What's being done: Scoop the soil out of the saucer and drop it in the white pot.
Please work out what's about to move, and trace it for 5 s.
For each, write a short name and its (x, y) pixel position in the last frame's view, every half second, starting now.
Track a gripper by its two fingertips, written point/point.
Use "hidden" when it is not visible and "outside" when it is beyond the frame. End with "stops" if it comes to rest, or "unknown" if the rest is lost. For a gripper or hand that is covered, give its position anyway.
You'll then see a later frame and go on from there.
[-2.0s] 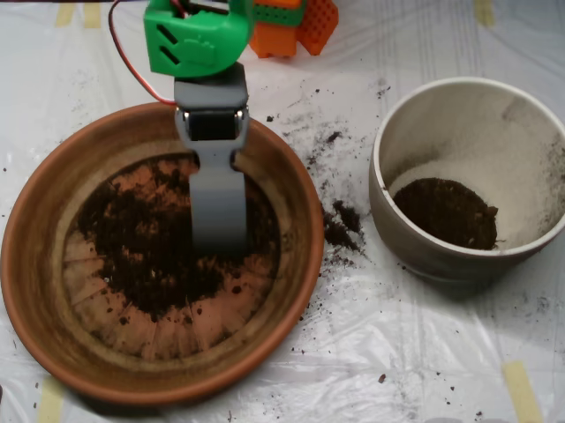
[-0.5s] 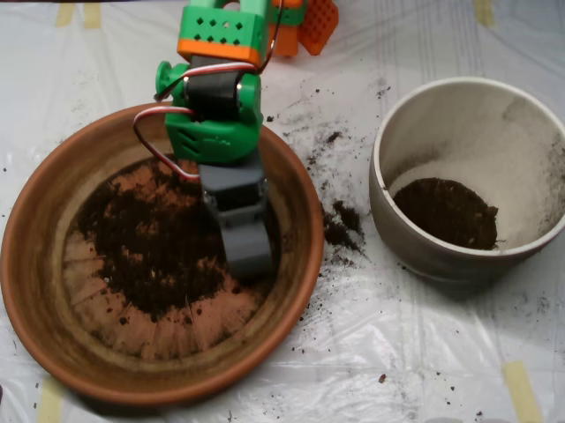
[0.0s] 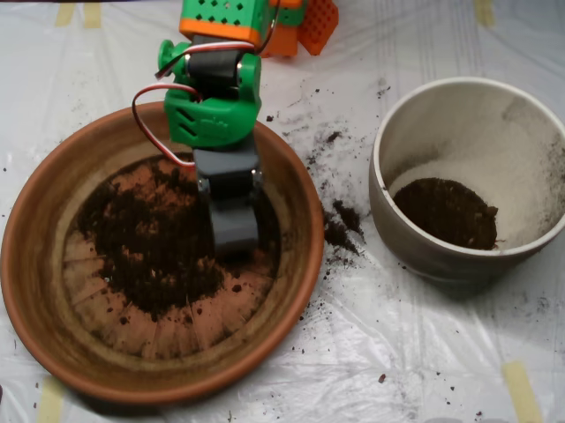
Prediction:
gripper: (227, 228)/(230, 243) (227, 232)/(227, 234) (199, 256)/(199, 256) (237, 181)/(237, 181) (389, 112)/(390, 112) (430, 132)/(521, 159) (336, 137)/(363, 174) (204, 168)/(176, 233) (175, 200)/(141, 282) (167, 231)/(136, 311) (159, 242)/(146, 275)

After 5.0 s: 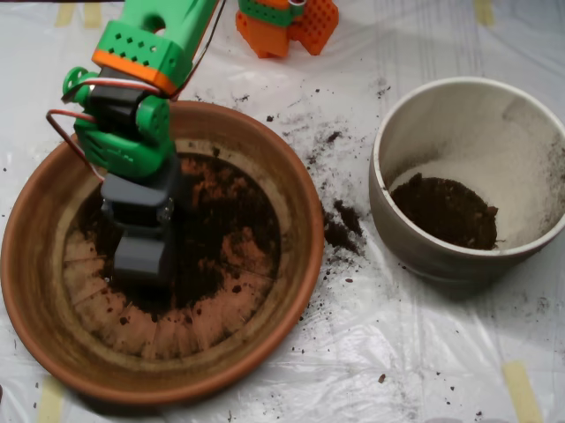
gripper: (159, 242)/(146, 275) (156, 237)/(155, 240) (112, 233)/(112, 233) (223, 179)/(223, 179) (386, 148)/(386, 148) (456, 125)/(537, 137) (424, 128)/(508, 157) (252, 161)/(239, 201) (206, 196)/(183, 265) (203, 233)/(183, 315) (192, 249)/(184, 301)

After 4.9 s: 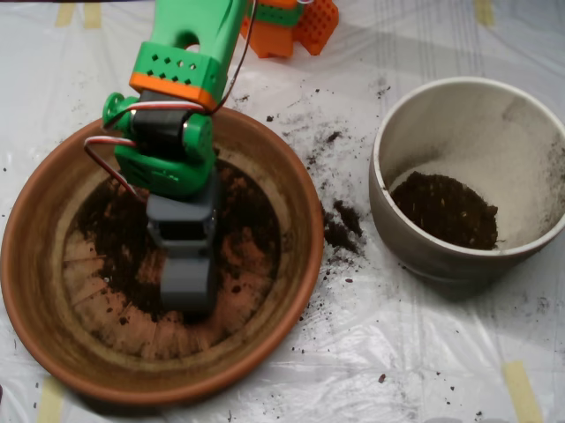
gripper: (196, 248)/(187, 307) (181, 233)/(175, 266) (180, 231)/(178, 247) (180, 229)/(180, 230) (155, 231)/(155, 231) (235, 164)/(235, 164) (371, 137)/(371, 137) (449, 149)/(508, 168) (412, 143)/(472, 171) (235, 161)/(206, 208) (182, 191)/(133, 254)

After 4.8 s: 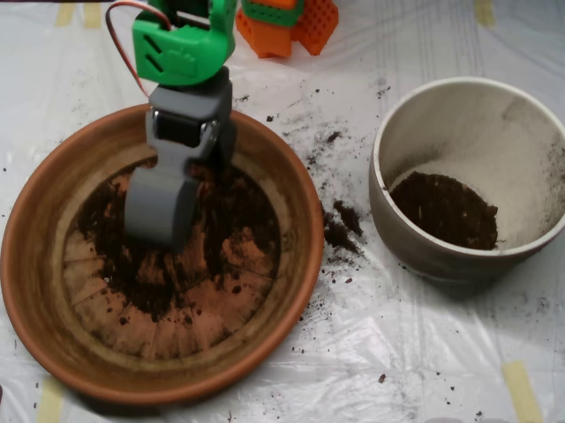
gripper: (199, 183)/(159, 243) (157, 203)/(95, 263) (129, 221)/(85, 259) (140, 214)/(123, 229) (173, 212)/(172, 213) (247, 168)/(247, 169) (331, 130)/(331, 130) (430, 115)/(432, 115) (425, 121)/(520, 144) (273, 146)/(260, 192) (169, 182)/(107, 243)

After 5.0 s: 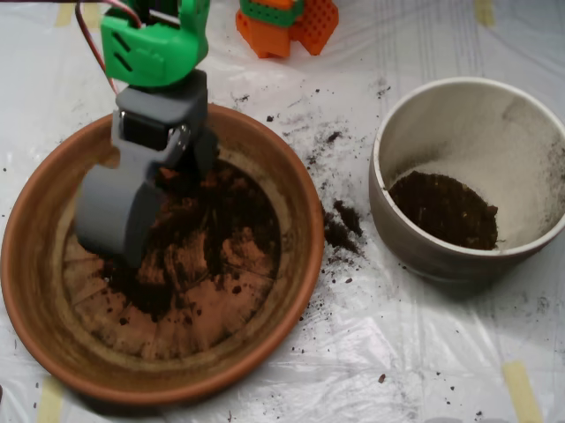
gripper: (169, 186)/(107, 249) (192, 200)/(143, 292) (185, 220)/(141, 309) (180, 230)/(138, 314) (164, 240)/(145, 274) (198, 224)/(190, 246) (188, 221)/(188, 221) (179, 196)/(179, 196) (285, 126)/(285, 126) (438, 110)/(442, 110) (419, 130)/(498, 159)

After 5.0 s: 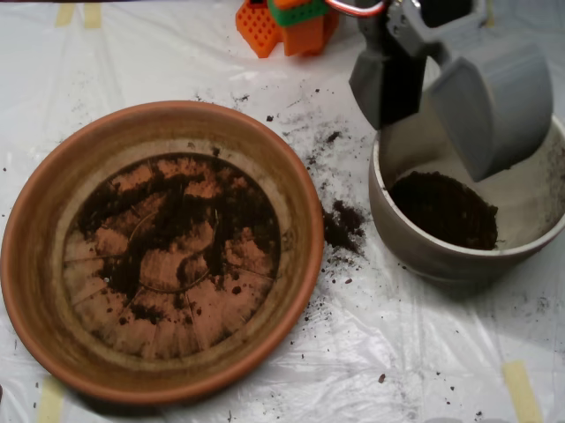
gripper: (424, 130)/(507, 159) (280, 153)/(278, 199) (219, 202)/(203, 267) (217, 221)/(209, 284) (209, 227)/(207, 251) (215, 206)/(215, 207) (232, 185)/(232, 185) (313, 127)/(313, 127) (455, 124)/(486, 128) (366, 143)/(406, 183) (193, 172)/(153, 228)

